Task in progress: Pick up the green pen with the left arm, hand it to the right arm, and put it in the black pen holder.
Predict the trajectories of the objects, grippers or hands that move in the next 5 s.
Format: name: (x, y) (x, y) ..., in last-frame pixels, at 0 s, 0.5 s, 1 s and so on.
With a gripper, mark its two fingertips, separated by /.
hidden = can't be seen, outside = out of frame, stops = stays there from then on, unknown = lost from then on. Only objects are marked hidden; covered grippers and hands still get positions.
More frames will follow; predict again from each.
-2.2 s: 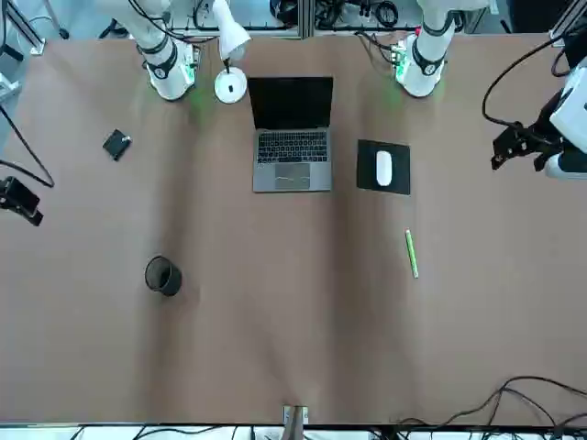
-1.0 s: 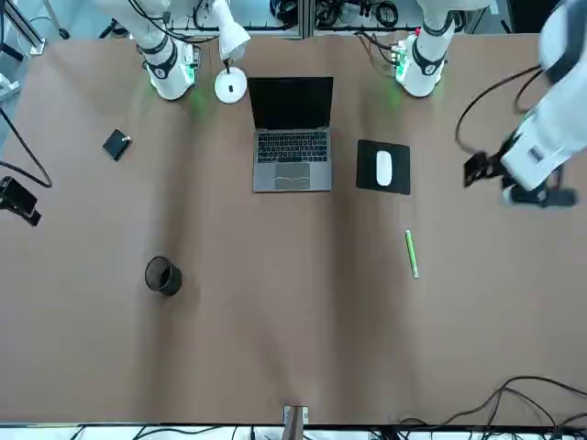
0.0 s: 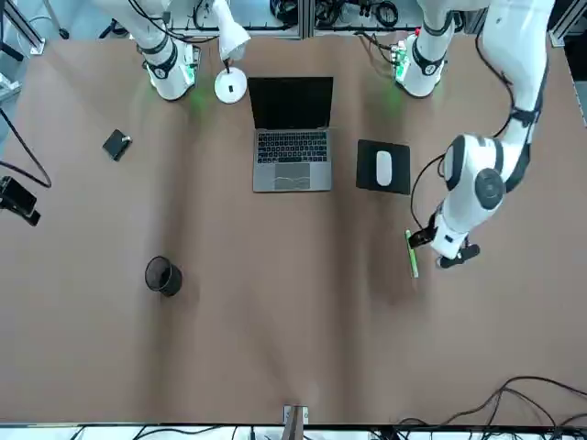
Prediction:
green pen: (412, 254) (412, 254) (412, 254) (412, 254) (415, 259) (411, 274) (392, 280) (368, 264) (343, 247) (329, 242) (316, 243)
right gripper: (410, 245)/(432, 237) (398, 246)/(420, 239) (399, 244)/(421, 238) (401, 240)/(418, 236) (405, 242)/(413, 239) (403, 253)/(411, 252) (391, 259)/(398, 258) (376, 248)/(379, 244) (362, 237)/(359, 231) (349, 234)/(345, 228) (336, 236)/(332, 230)

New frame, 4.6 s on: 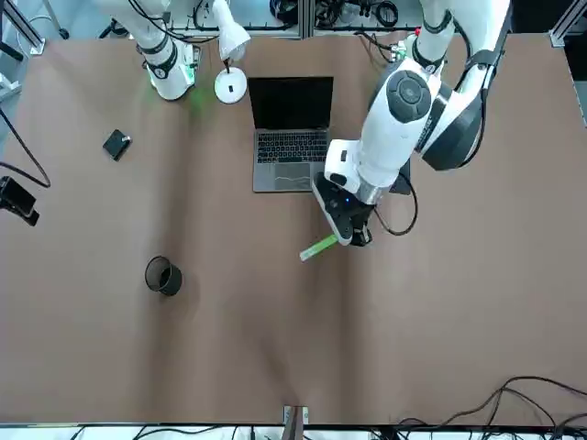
green pen: (327, 242) (313, 243) (298, 243) (290, 242) (286, 241) (282, 241) (279, 241) (277, 241) (277, 240) (278, 242) (276, 245)
left gripper: (36, 224)/(30, 212) (44, 222)/(38, 210) (71, 217)/(64, 205) (125, 228)/(117, 218) (174, 243)/(166, 234) (214, 253)/(207, 242) (255, 262)/(247, 251) (261, 266)/(254, 252) stops
right gripper: (348, 235)/(344, 228) (333, 237)/(330, 230) (319, 237)/(315, 231) (310, 237)/(307, 230) (306, 236)/(303, 230) (302, 236)/(300, 230) (299, 236)/(296, 230) (298, 236)/(295, 230) (297, 236)/(294, 229) (299, 238)/(296, 231) (296, 241)/(293, 234)

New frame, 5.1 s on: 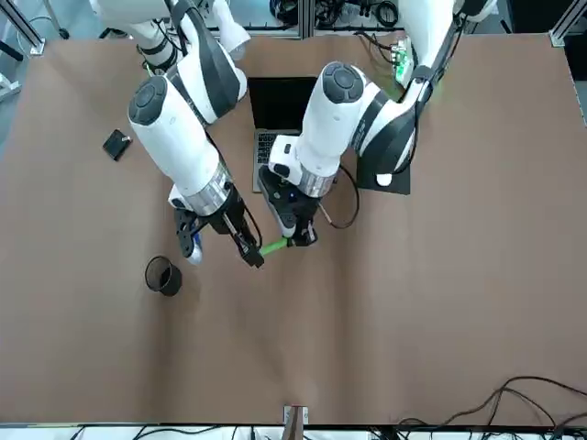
green pen: (275, 246) (274, 246) (272, 246) (268, 249) (243, 260) (187, 272) (147, 282) (142, 285) (147, 285) (154, 286) (161, 280)
left gripper: (260, 266)/(254, 250) (259, 262)/(255, 251) (258, 259)/(255, 251) (258, 259)/(255, 252) (236, 270)/(234, 263) (182, 284)/(180, 276) (145, 291)/(143, 284) (142, 292)/(139, 285) (147, 290)/(145, 285) (154, 290)/(151, 285) (151, 296)/(160, 271)
right gripper: (295, 241)/(293, 235) (294, 243)/(291, 234) (295, 244)/(292, 233) (306, 246)/(302, 228) (358, 246)/(353, 226) (398, 218)/(406, 206) (434, 200)/(450, 187) (466, 196)/(480, 179) (485, 189)/(497, 172) (494, 182)/(506, 165) (496, 175)/(508, 158)

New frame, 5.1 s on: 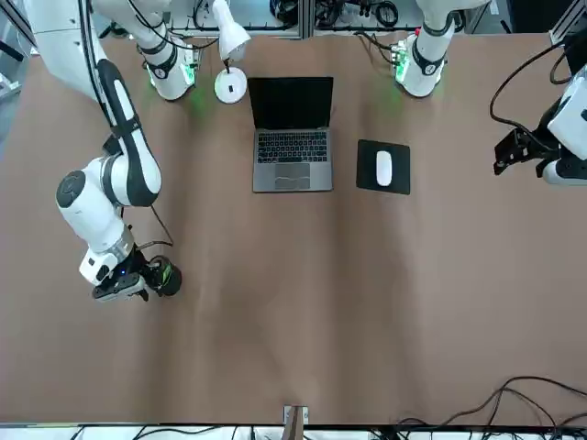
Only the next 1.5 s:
left gripper: (149, 298)/(162, 266) (132, 293)/(157, 264) (101, 242)/(106, 222) (73, 205)/(67, 189)

